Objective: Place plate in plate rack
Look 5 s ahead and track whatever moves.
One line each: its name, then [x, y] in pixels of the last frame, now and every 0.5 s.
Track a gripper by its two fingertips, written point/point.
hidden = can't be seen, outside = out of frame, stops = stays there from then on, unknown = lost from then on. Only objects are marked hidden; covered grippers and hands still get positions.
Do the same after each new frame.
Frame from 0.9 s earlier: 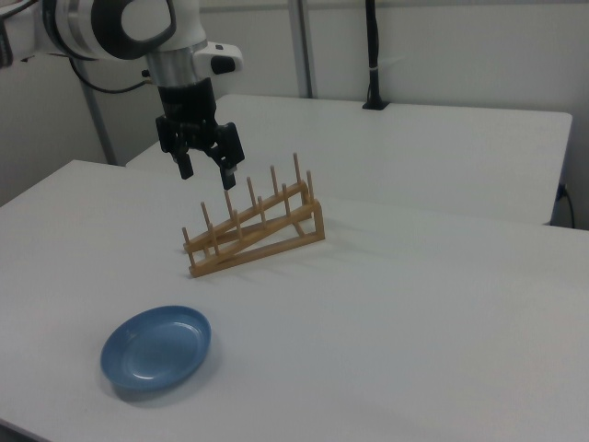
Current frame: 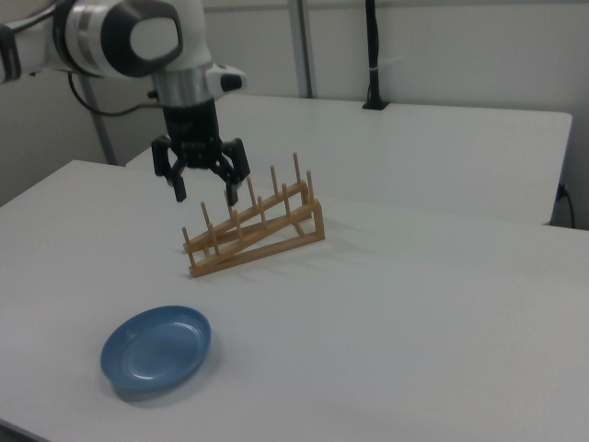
blue plate: [156, 348] [158, 348] [160, 347] [165, 313] [171, 253] [196, 195] [237, 151] [251, 146] [251, 163] [249, 176] [247, 188]
gripper: [233, 203]/[185, 200] [239, 285]/[196, 289] [222, 337]/[204, 339] [217, 330]/[215, 330] [217, 256]/[215, 256] [233, 170]/[231, 170] [266, 135]/[265, 136] [261, 133]/[261, 133] [262, 147]/[261, 148] [257, 169]/[252, 172] [253, 149]/[235, 158]

